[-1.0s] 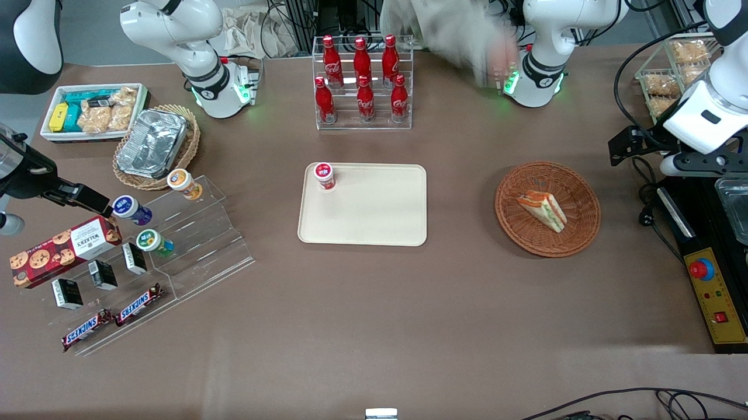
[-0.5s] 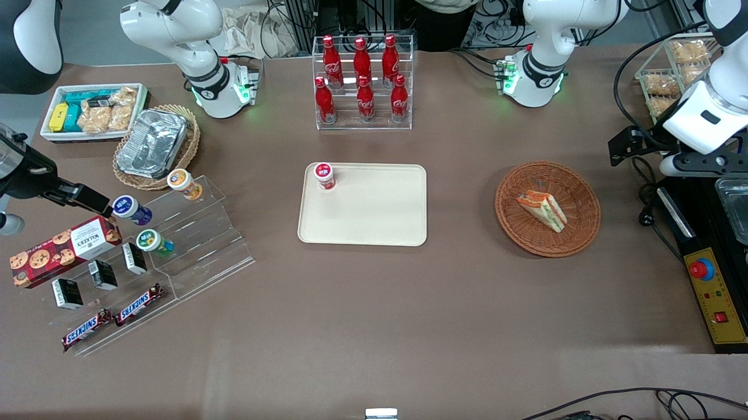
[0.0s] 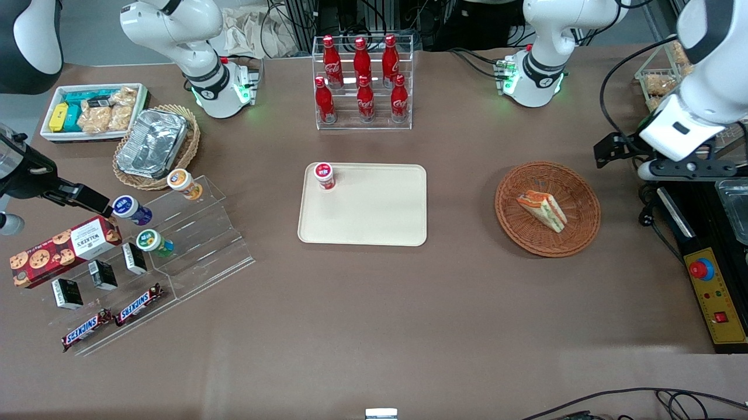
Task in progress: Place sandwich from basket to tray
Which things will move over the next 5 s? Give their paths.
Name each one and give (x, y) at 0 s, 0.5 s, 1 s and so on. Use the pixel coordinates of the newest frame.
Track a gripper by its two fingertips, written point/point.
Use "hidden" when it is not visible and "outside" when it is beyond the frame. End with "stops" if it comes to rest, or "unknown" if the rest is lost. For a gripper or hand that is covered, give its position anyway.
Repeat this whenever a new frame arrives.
wrapped triangular sandwich: (543, 210) (543, 210) (543, 210) (543, 210) (543, 210) (543, 210) (555, 204) (583, 180) (606, 153) (608, 144) (571, 144)
gripper: (599, 164)/(644, 164) (579, 178)/(615, 166) (556, 196)/(583, 179) (543, 204)/(565, 186) (538, 214)/(559, 194) (540, 216)/(556, 202) (552, 209)/(556, 205) (590, 184)/(594, 182) (617, 149)/(621, 147) (615, 142)/(620, 140) (573, 137)/(578, 136)

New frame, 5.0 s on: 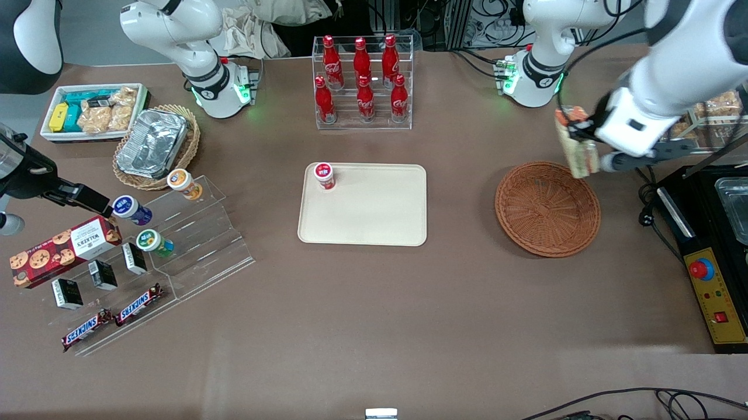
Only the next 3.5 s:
wrapped triangular sandwich: (576, 142) (509, 158) (451, 179) (413, 201) (404, 209) stops
gripper: (579, 138)/(584, 137) (508, 145)/(512, 145) (440, 166)/(444, 166) (408, 186)/(412, 187) (399, 200)/(402, 201) (395, 202)/(404, 203) (406, 200)/(437, 204) (490, 193)/(529, 198)

